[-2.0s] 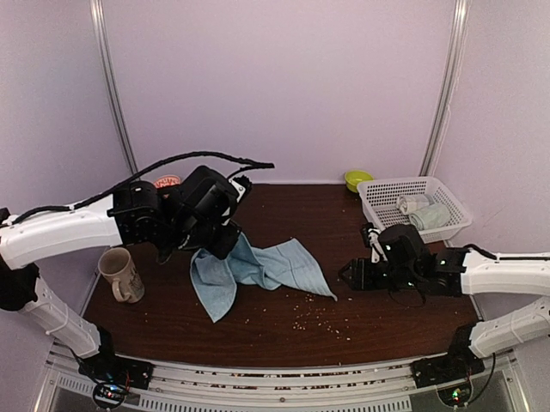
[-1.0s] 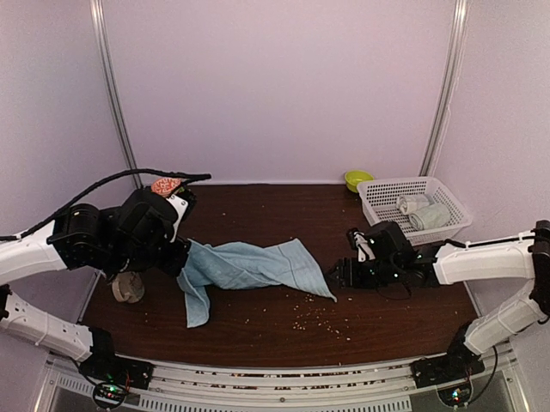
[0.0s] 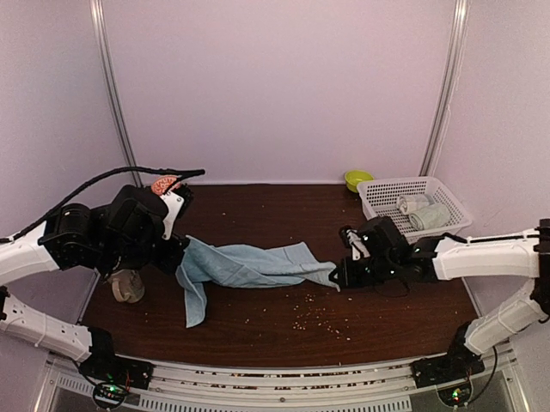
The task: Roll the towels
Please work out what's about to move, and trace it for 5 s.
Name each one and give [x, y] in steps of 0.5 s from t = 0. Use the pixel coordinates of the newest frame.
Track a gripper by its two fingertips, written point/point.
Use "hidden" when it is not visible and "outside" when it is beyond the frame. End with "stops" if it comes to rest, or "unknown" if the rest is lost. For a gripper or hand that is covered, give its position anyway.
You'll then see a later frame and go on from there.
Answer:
light blue towel: [247, 269] [274, 287] [290, 298] [290, 298] [290, 298] [290, 297] [288, 295] [287, 294] [287, 294] [291, 278] [283, 256]
robot's left gripper: [187, 241]/[187, 242] [218, 260]/[219, 260] [218, 267]/[218, 267] [221, 267]/[221, 267] [222, 266]/[223, 266] [204, 255]/[205, 255] [203, 259]/[203, 259] [208, 263]/[209, 264] [209, 264]/[209, 264] [197, 248]/[197, 248] [150, 215]/[151, 216]
robot's right gripper: [331, 276]/[331, 276] [363, 230]/[376, 238] [377, 257]/[391, 261] [354, 258]/[373, 263] [347, 253]/[366, 256] [341, 254]/[356, 246] [341, 261]/[356, 253] [338, 264]/[352, 255] [346, 266]/[346, 266] [370, 212]/[370, 212] [406, 201]/[406, 201]

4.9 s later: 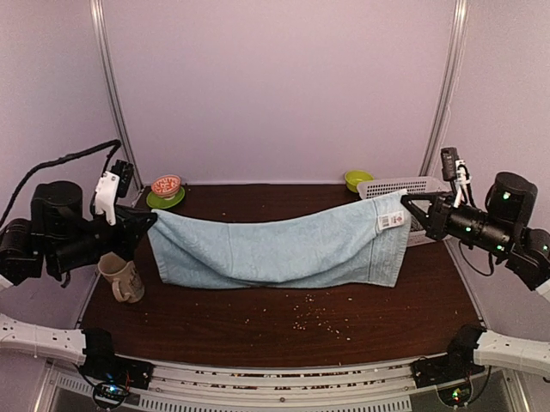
light blue towel: [282, 251] [296, 300] [283, 270] [282, 265] [277, 265] [275, 265] [276, 274] [277, 282] [277, 286] [276, 289] [275, 290]
robot's left gripper: [155, 216]/[155, 216] [174, 217]/[174, 217] [188, 220]/[188, 220] [192, 217]/[192, 217] [180, 221]/[180, 221] [175, 222]/[175, 222] [173, 248]/[174, 248] [177, 256]/[178, 256] [182, 260]/[183, 260] [186, 270]/[187, 270] [179, 276]/[190, 275]
robot's right gripper: [401, 199]/[402, 199] [405, 202]/[405, 202] [384, 221]/[385, 221] [376, 211]/[376, 211] [367, 212]/[367, 212] [363, 213]/[363, 213] [371, 227]/[371, 227] [369, 242]/[369, 242] [362, 256]/[362, 256] [367, 280]/[367, 280] [369, 277]/[382, 278]

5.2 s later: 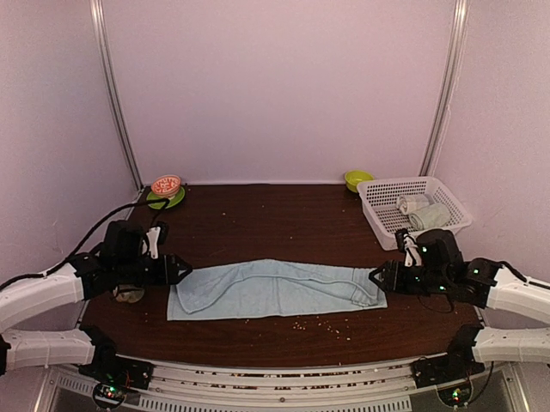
robot's left gripper: [179, 270]/[192, 269] [183, 284]/[199, 279] [174, 307]/[191, 300] [178, 310]/[189, 305] [185, 307]/[189, 305] stops
robot's right gripper: [370, 276]/[384, 278] [378, 279]/[391, 287] [381, 281]/[394, 288] [381, 282]/[394, 289] [380, 283]/[392, 291] [378, 283]/[390, 291] [378, 283]/[390, 292] [375, 291]/[383, 305] [375, 288]/[380, 305] [372, 289]/[375, 304] [369, 292]/[372, 307]

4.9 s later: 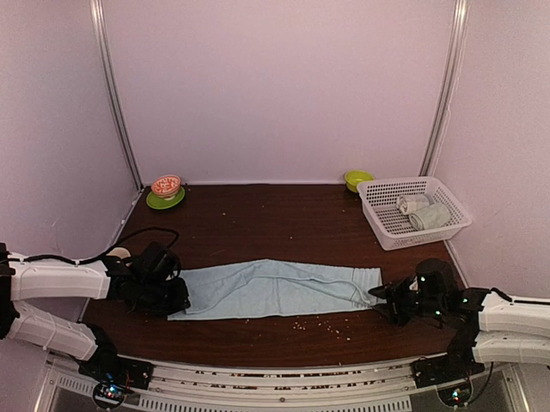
robot's left gripper: [188, 304]/[188, 304] [188, 304]/[188, 303] [188, 302]/[189, 301] [184, 294]/[185, 294] [169, 282]/[170, 282] [168, 281]/[168, 280] [168, 293]/[169, 293] [169, 299]/[170, 299] [164, 305]/[173, 303] [175, 276]/[194, 271] [204, 304]/[206, 304]
robot's right gripper: [369, 292]/[373, 307] [365, 297]/[370, 313] [368, 301]/[372, 313] [373, 296]/[373, 296] [376, 267]/[376, 267] [388, 272]/[388, 272] [389, 287]/[389, 287] [386, 294]/[386, 294] [381, 296]/[389, 299] [377, 265]/[390, 270] [356, 294]/[367, 297]

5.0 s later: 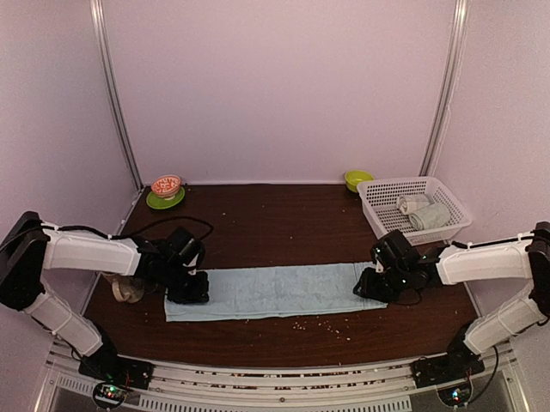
light blue towel: [276, 292] [274, 299] [273, 301] [272, 301] [270, 300] [270, 300] [281, 300] stops
robot's left gripper: [206, 299]/[208, 299] [203, 311]/[203, 311] [210, 269]/[223, 268] [211, 298]/[218, 298] [202, 296]/[216, 297] [188, 288]/[201, 288] [202, 292]/[214, 293] [203, 274]/[218, 275] [206, 276]/[221, 277] stops
robot's right gripper: [354, 290]/[365, 293] [363, 300]/[374, 304] [366, 259]/[379, 264] [364, 275]/[374, 279] [364, 265]/[376, 271] [350, 292]/[362, 293] [368, 303]/[380, 304] [385, 287]/[403, 297] [395, 302]/[410, 314] [388, 308]/[400, 315] [389, 314]/[390, 314]

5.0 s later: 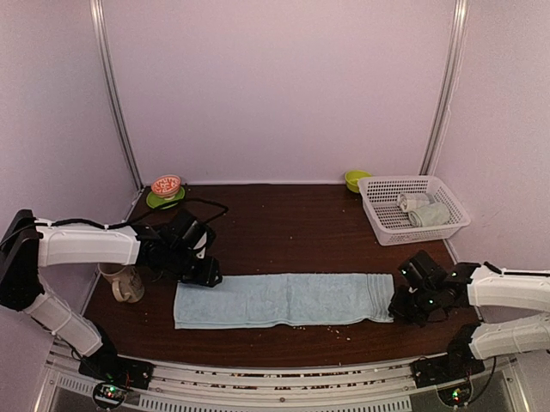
light blue towel: [284, 300] [294, 298] [294, 298] [286, 297] [277, 297] [268, 297] [263, 297] [258, 298] [253, 299] stops
robot's left gripper: [207, 278]/[221, 280] [208, 281]/[222, 282] [214, 281]/[228, 282] [216, 285]/[229, 285] [199, 282]/[213, 282] [185, 285]/[200, 285] [182, 287]/[196, 287] [179, 290]/[193, 290] [178, 291]/[192, 291] [176, 295]/[189, 294] [173, 295]/[187, 295]
robot's right gripper: [391, 315]/[392, 315] [407, 287]/[407, 287] [406, 261]/[407, 261] [363, 265]/[363, 265] [305, 267]/[305, 267] [274, 265]/[274, 264] [253, 271]/[254, 271] [239, 273]/[240, 273] [227, 279]/[227, 279] [218, 295]/[218, 295] [209, 305]/[210, 305]

